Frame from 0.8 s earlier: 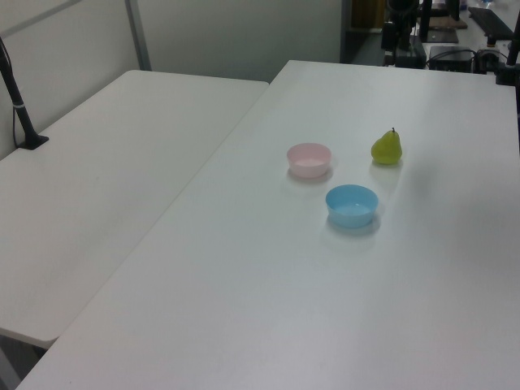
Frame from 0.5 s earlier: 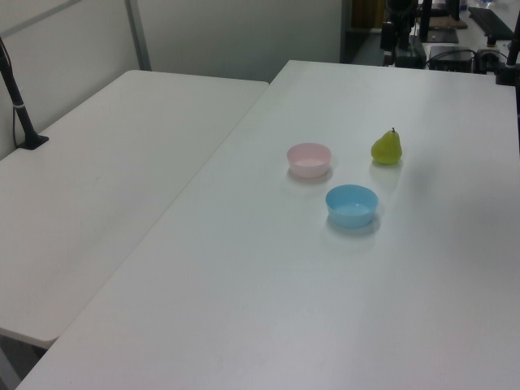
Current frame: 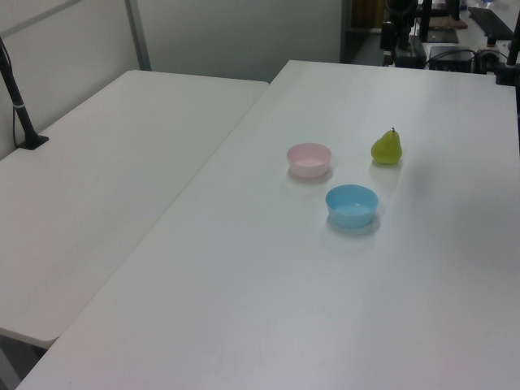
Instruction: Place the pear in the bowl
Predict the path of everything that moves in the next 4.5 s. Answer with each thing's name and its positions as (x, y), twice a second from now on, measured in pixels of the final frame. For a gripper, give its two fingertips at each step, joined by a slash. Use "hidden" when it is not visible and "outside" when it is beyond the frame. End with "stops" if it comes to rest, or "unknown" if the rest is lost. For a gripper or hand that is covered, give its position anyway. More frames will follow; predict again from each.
green pear: (388, 149) (388, 149) (388, 149) (388, 149) (388, 149) (388, 148) (385, 144) (371, 129) (340, 127) (315, 148)
gripper: (403, 49)/(389, 64) (403, 49)/(389, 64) (403, 49)/(389, 64) (382, 66)/(369, 82) (380, 109)/(375, 127) (390, 132)/(389, 152) (389, 139)/(389, 153) (375, 119)/(374, 132) (345, 112)/(341, 124) (318, 147)/(311, 160)

